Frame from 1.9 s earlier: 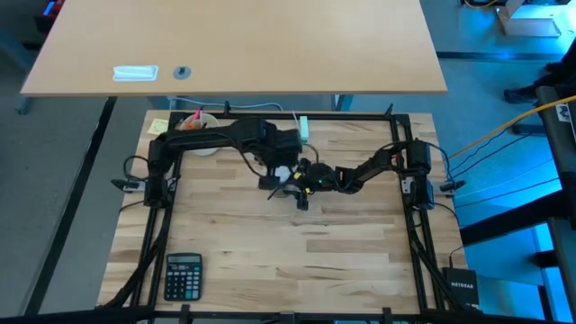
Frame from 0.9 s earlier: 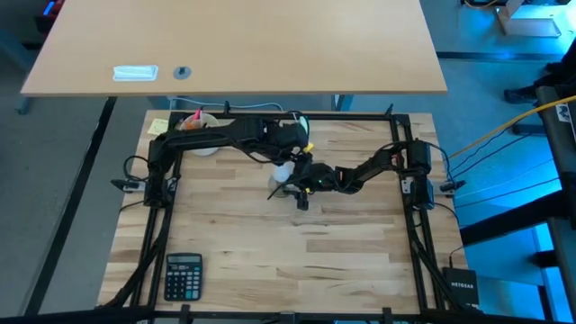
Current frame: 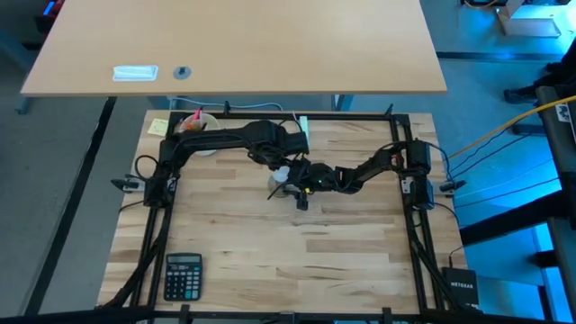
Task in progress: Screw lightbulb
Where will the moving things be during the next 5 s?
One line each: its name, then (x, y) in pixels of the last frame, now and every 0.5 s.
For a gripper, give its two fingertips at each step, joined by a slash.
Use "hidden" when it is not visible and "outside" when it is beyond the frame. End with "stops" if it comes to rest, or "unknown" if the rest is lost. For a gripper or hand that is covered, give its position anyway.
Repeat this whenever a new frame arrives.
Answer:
robot's left gripper: (272, 163)/(292, 173) (271, 167)/(291, 177) (275, 168)/(288, 176) (281, 166)/(283, 181) (290, 168)/(277, 179) (290, 168)/(277, 179) (290, 169)/(280, 181) (290, 169)/(281, 182) (286, 168)/(277, 186) (286, 164)/(278, 184) (277, 154)/(277, 176)

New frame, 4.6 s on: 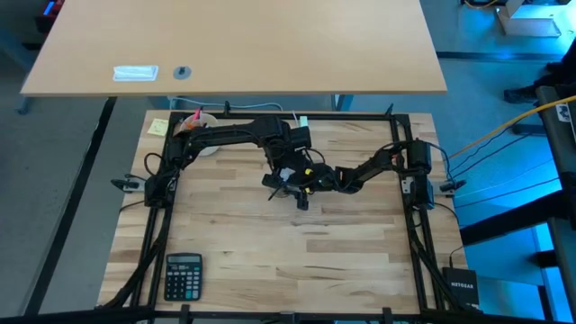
robot's left gripper: (286, 164)/(279, 184) (276, 148)/(278, 172) (268, 148)/(276, 174) (267, 179)/(275, 200) (265, 180)/(273, 201) (275, 181)/(282, 202) (282, 176)/(289, 194) (284, 179)/(291, 195) (284, 181)/(288, 190) (283, 180)/(286, 188) (282, 178)/(285, 185)
robot's right gripper: (285, 192)/(286, 181) (285, 192)/(286, 181) (284, 193)/(286, 182) (285, 193)/(286, 182) (287, 193)/(288, 181) (288, 193)/(289, 177) (286, 190)/(288, 175) (285, 189)/(287, 173) (285, 188)/(286, 172) (293, 185)/(294, 169) (291, 179)/(293, 163)

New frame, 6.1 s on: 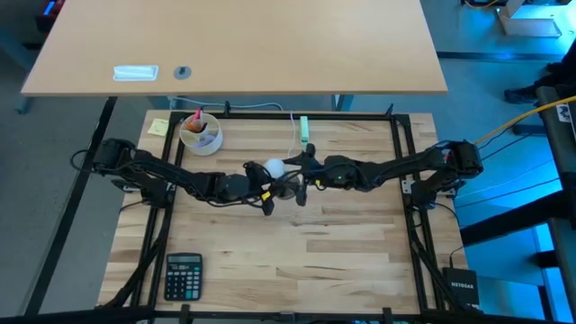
white lightbulb: (275, 168) (276, 170) (277, 177) (279, 191) (290, 192) (283, 185) (270, 178) (265, 175) stops
gray corded lamp base: (284, 184) (284, 186) (285, 192) (288, 204) (296, 209) (286, 201) (272, 191) (266, 186) stops
robot's left gripper: (282, 180)/(286, 187) (283, 182)/(286, 190) (284, 186)/(287, 194) (286, 198)/(287, 207) (288, 201)/(288, 207) (287, 203)/(287, 205) (285, 203)/(285, 205) (272, 187)/(273, 202) (252, 177)/(257, 190) (253, 179)/(258, 191) (256, 176)/(261, 188)
robot's right gripper: (275, 178)/(280, 161) (275, 180)/(279, 163) (275, 184)/(276, 175) (281, 207)/(277, 198) (281, 208)/(276, 193) (280, 206)/(277, 189) (279, 201)/(277, 184) (290, 189)/(290, 171) (291, 187)/(292, 172) (281, 186)/(283, 172) (273, 180)/(278, 167)

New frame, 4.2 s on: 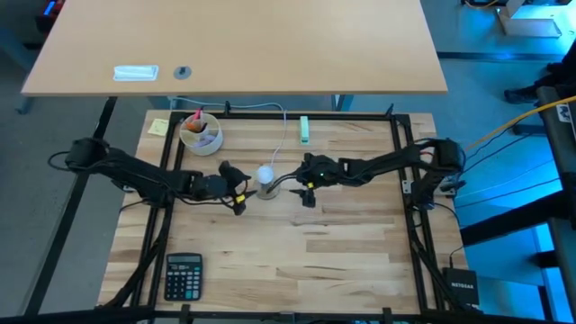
gray corded lamp base: (266, 186) (267, 186) (268, 186) (269, 186) (273, 185) (275, 185) stops
robot's left gripper: (252, 179)/(257, 191) (255, 178)/(260, 191) (258, 178)/(263, 190) (269, 178)/(274, 189) (276, 177)/(281, 188) (280, 178)/(284, 187) (279, 178)/(282, 186) (276, 174)/(280, 182) (277, 178)/(280, 187) (281, 177)/(284, 186) (280, 175)/(284, 184)
robot's right gripper: (288, 189)/(290, 174) (279, 182)/(282, 168) (270, 184)/(274, 170) (269, 188)/(272, 174) (269, 189)/(271, 176) (267, 190)/(269, 177) (269, 187)/(271, 173) (289, 181)/(290, 166) (277, 186)/(276, 168) (269, 179)/(273, 159) (265, 177)/(269, 160)

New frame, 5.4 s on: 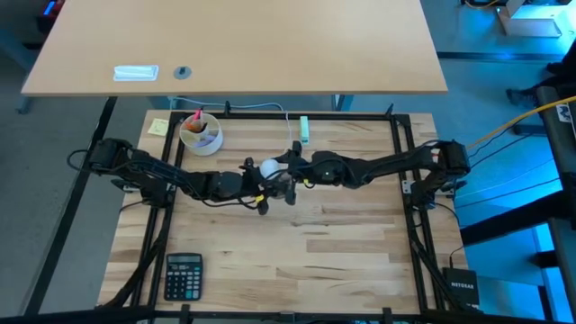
white lightbulb: (270, 169) (270, 170) (274, 176) (281, 199) (279, 193) (272, 171) (270, 163) (276, 177) (282, 192) (286, 202) (281, 191)
gray corded lamp base: (278, 184) (278, 184) (279, 192) (283, 216) (284, 210) (280, 188) (278, 180) (282, 194) (286, 208) (289, 218) (285, 205)
robot's left gripper: (279, 177)/(283, 186) (279, 178)/(282, 187) (281, 185)/(282, 195) (287, 208)/(284, 219) (287, 204)/(286, 215) (280, 177)/(283, 186) (280, 173)/(284, 182) (287, 180)/(290, 190) (288, 186)/(291, 197) (292, 216)/(289, 227) (290, 197)/(290, 208)
robot's right gripper: (263, 179)/(266, 160) (262, 182)/(264, 160) (266, 185)/(266, 167) (280, 214)/(269, 198) (276, 211)/(266, 189) (285, 177)/(287, 153) (271, 174)/(279, 151) (266, 177)/(273, 154) (270, 184)/(273, 165) (283, 222)/(274, 204) (281, 201)/(279, 171)

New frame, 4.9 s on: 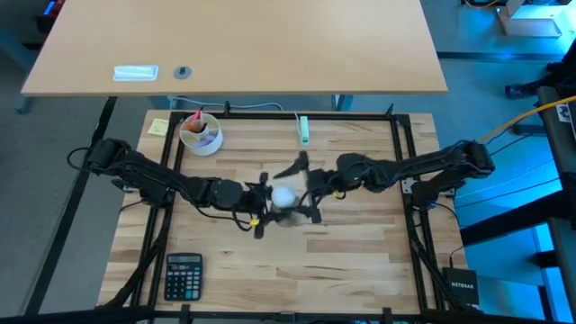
white lightbulb: (284, 196) (270, 172) (267, 166) (267, 167) (269, 179) (270, 198) (273, 205) (273, 192) (270, 178) (267, 171) (271, 174)
gray corded lamp base: (287, 212) (277, 182) (275, 179) (276, 180) (279, 190) (282, 208) (284, 217) (283, 202) (279, 188) (278, 183) (283, 186)
robot's left gripper: (291, 206)/(290, 218) (276, 173)/(282, 182) (275, 170)/(282, 179) (276, 170)/(282, 179) (279, 176)/(284, 186) (288, 209)/(286, 221) (288, 210)/(286, 221) (287, 196)/(288, 207) (277, 173)/(282, 183) (277, 172)/(282, 181) (280, 173)/(287, 183)
robot's right gripper: (278, 209)/(272, 179) (286, 189)/(288, 161) (270, 184)/(275, 157) (264, 180)/(271, 154) (265, 183)/(267, 166) (276, 219)/(269, 202) (274, 218)/(267, 199) (284, 200)/(281, 174) (290, 171)/(296, 145) (281, 183)/(284, 158) (268, 188)/(274, 163)

